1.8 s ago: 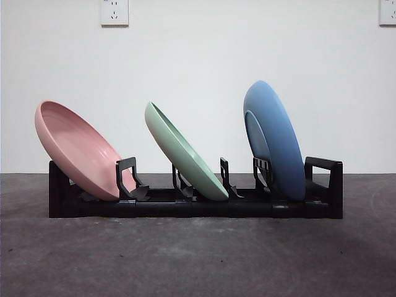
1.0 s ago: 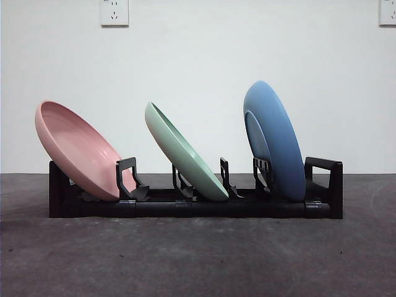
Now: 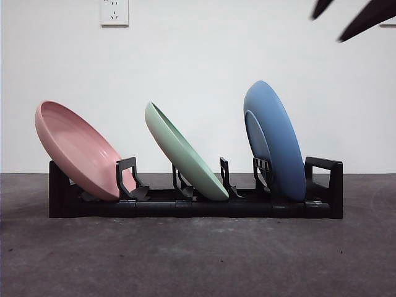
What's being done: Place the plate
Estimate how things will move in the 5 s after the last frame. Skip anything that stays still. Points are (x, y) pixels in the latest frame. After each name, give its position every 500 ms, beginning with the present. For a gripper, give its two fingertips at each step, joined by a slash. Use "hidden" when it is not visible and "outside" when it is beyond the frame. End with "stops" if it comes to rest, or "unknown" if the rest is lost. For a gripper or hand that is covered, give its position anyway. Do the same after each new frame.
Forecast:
blue plate: (275, 141) (275, 141) (274, 122) (286, 5) (328, 51) (209, 139) (210, 220) (208, 240) stops
left gripper: outside outside outside outside outside outside outside outside (0, 38)/(17, 35) (19, 74)/(43, 74) (38, 104)/(60, 108)
right gripper: (312, 19)/(340, 41) (246, 85)/(267, 94) (251, 77)/(257, 75) outside outside (183, 125)/(192, 116) (197, 243)/(201, 231) (128, 222)/(139, 206) (278, 62)/(294, 64) outside outside

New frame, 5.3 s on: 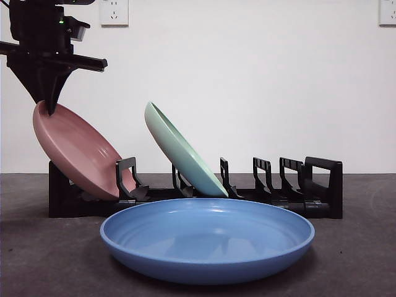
blue plate: (207, 241) (207, 241) (207, 241) (207, 241) (207, 241) (208, 241) (211, 243) (214, 246) stops
pink plate: (84, 151) (58, 83) (47, 42) (22, 127) (65, 184) (148, 219) (203, 227) (212, 228) stops
left gripper: (45, 111)/(51, 114) (18, 45)/(24, 47) outside outside outside (52, 201)/(66, 198) (95, 224)/(116, 217) (74, 234)/(125, 215) outside outside outside
right gripper: outside outside outside outside outside outside outside outside outside (184, 53)/(208, 69) (141, 99)/(159, 106)

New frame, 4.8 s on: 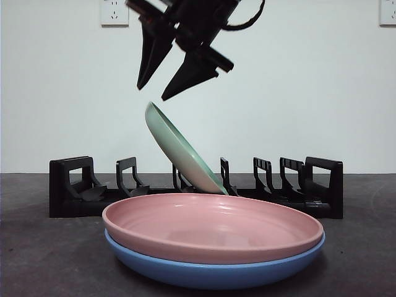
green plate: (185, 153) (185, 153) (178, 84) (147, 4) (230, 77) (235, 84) (218, 209) (214, 220) stops
right gripper: (139, 89)/(163, 100) (144, 111)/(155, 113) outside outside (199, 33)/(209, 27) (232, 61)/(238, 51) (220, 223)/(222, 209) (191, 222)/(202, 200) (274, 119)/(288, 115) outside outside

